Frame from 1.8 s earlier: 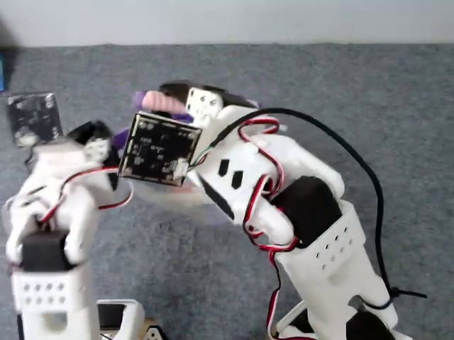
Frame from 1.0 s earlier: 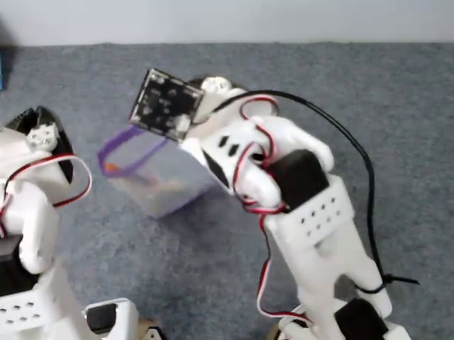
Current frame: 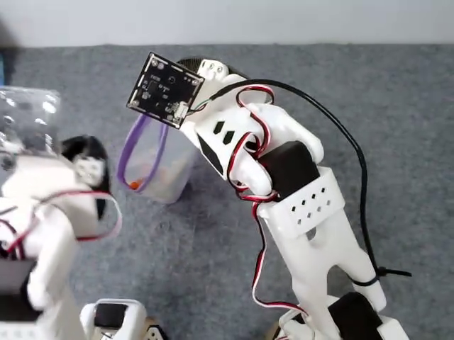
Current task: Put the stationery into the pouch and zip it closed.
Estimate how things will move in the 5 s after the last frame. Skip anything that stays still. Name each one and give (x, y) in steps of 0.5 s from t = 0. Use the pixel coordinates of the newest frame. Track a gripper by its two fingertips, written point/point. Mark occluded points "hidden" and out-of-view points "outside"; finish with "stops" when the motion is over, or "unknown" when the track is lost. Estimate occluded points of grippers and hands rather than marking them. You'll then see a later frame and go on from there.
clear pouch with purple trim: (158, 156) (167, 152) (175, 148) (181, 147) (178, 156) (174, 164) (169, 169) (163, 171) (166, 176) (168, 181) (172, 187)
left gripper: (79, 138)/(87, 138) (103, 139)/(109, 139) (126, 141)/(132, 141) (135, 140)/(142, 140) (104, 127)/(121, 127) (78, 111)/(106, 111) (74, 115)/(105, 118) (105, 149)/(123, 160) (110, 152)/(136, 173) (115, 156)/(147, 184) (124, 162)/(151, 186)
right gripper: (175, 71)/(179, 62) (177, 76)/(182, 68) (180, 82)/(184, 74) (178, 100)/(183, 92) (175, 139)/(179, 131) (178, 166)/(181, 158) (180, 183)/(183, 175) (181, 184)/(183, 176) (179, 181)/(182, 173) (178, 182)/(181, 173) (180, 195)/(181, 183)

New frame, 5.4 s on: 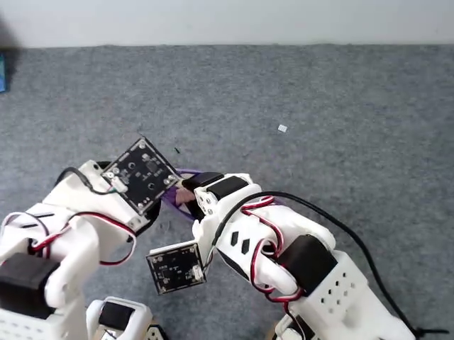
clear pouch with purple trim: (171, 186) (171, 185) (175, 189) (186, 195) (184, 186) (185, 176) (182, 177) (181, 177) (178, 177) (174, 182) (172, 187)
left gripper: (130, 164)/(152, 181) (139, 166)/(145, 170) (135, 171)/(149, 183) (126, 182)/(160, 214) (120, 184)/(165, 225) (121, 186)/(167, 224) (128, 172)/(162, 200) (133, 175)/(148, 184) (136, 177)/(148, 185) (128, 184)/(158, 205) (128, 187)/(172, 221)
right gripper: (182, 194)/(182, 183) (187, 190)/(188, 177) (193, 188)/(195, 175) (195, 192)/(196, 180) (182, 181)/(183, 169) (181, 170)/(182, 159) (184, 169)/(185, 158) (185, 169)/(187, 157) (187, 169)/(188, 158) (186, 175)/(187, 163) (183, 180)/(184, 168)

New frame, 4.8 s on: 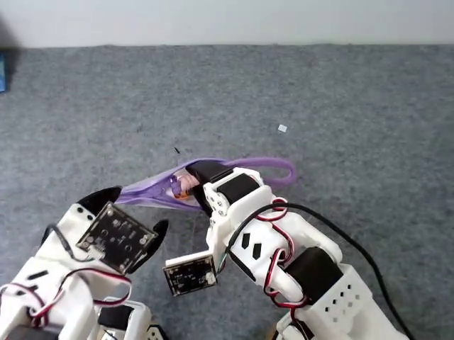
clear pouch with purple trim: (171, 186) (175, 190) (177, 187) (178, 180) (183, 169) (186, 161) (186, 159) (184, 158) (183, 161) (185, 168) (213, 181)
left gripper: (121, 187)/(167, 220) (139, 186)/(180, 222) (149, 186)/(177, 212) (152, 185)/(165, 194) (154, 181)/(162, 186) (154, 181)/(162, 186) (153, 182)/(161, 187) (151, 182)/(159, 187) (147, 174)/(174, 189) (127, 156)/(187, 182) (95, 145)/(158, 160)
right gripper: (184, 178)/(186, 166) (181, 182)/(182, 172) (181, 180)/(182, 169) (187, 172)/(188, 161) (203, 160)/(204, 148) (226, 134)/(228, 122) (270, 107)/(275, 97) (299, 90)/(304, 82) (283, 53)/(289, 46) (289, 12)/(297, 5) (336, 38)/(348, 31)

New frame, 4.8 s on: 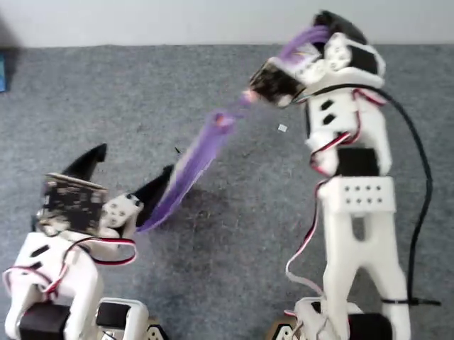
clear pouch with purple trim: (188, 171) (249, 197) (262, 202) stops
left gripper: (106, 144)/(173, 166) (80, 146)/(135, 151) (82, 161)/(106, 161) (100, 169)/(107, 169) (133, 176)/(139, 176) (140, 182)/(145, 182) (144, 204)/(150, 205) (147, 223)/(153, 225) (147, 227)/(152, 229) stops
right gripper: (316, 19)/(323, 12) (365, 66)/(386, 59) (364, 116)/(378, 113) (351, 175)/(358, 173) (320, 205)/(326, 202) (311, 219)/(317, 216) (314, 238)/(320, 236) (316, 253)/(322, 251) stops

